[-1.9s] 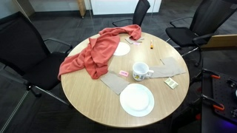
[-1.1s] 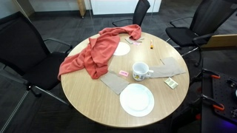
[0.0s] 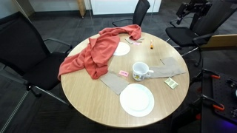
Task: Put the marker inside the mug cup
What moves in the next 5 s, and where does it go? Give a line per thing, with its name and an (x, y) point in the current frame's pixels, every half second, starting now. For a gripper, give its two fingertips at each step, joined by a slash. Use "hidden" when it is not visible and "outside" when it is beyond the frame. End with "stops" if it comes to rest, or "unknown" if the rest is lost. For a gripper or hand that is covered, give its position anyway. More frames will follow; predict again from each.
gripper: (192, 23)/(178, 24) (188, 26)/(174, 26) (188, 26)/(174, 27) (179, 28)/(165, 27) (166, 31)/(155, 30) (160, 36)/(149, 34) (159, 38)/(149, 37) (158, 40)/(148, 38) (158, 40)/(149, 39) (158, 41)/(150, 40) (155, 42)/(152, 42)

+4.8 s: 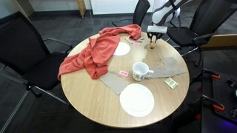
marker with orange cap: (152, 44) (153, 44) (152, 37) (150, 26) (151, 23) (159, 26) (168, 29) (168, 31) (161, 32) (154, 34) (149, 36)
gripper: (156, 42)/(151, 41) (154, 42)/(153, 42) (153, 35)/(152, 35) (150, 23)/(149, 23) (148, 19)/(147, 19) (155, 22)/(153, 22) (165, 25)/(164, 25) (166, 25)/(164, 25) (161, 26)/(160, 26) (150, 28)/(149, 29) (138, 27)/(138, 28)

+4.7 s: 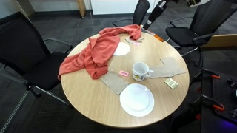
marker with orange cap: (152, 34) (147, 37) (144, 39) (141, 39) (138, 41) (142, 50) (144, 55) (143, 58) (141, 61) (141, 63) (142, 64)
gripper: (145, 28)/(145, 29) (137, 29)/(138, 30) (137, 36)/(138, 36) (136, 35)/(137, 35) (133, 35)/(135, 36) (139, 49)/(141, 50) (141, 52)/(143, 53) (140, 53)/(142, 54) (139, 58)/(141, 59) (139, 61)/(141, 62) (139, 62)/(141, 63)

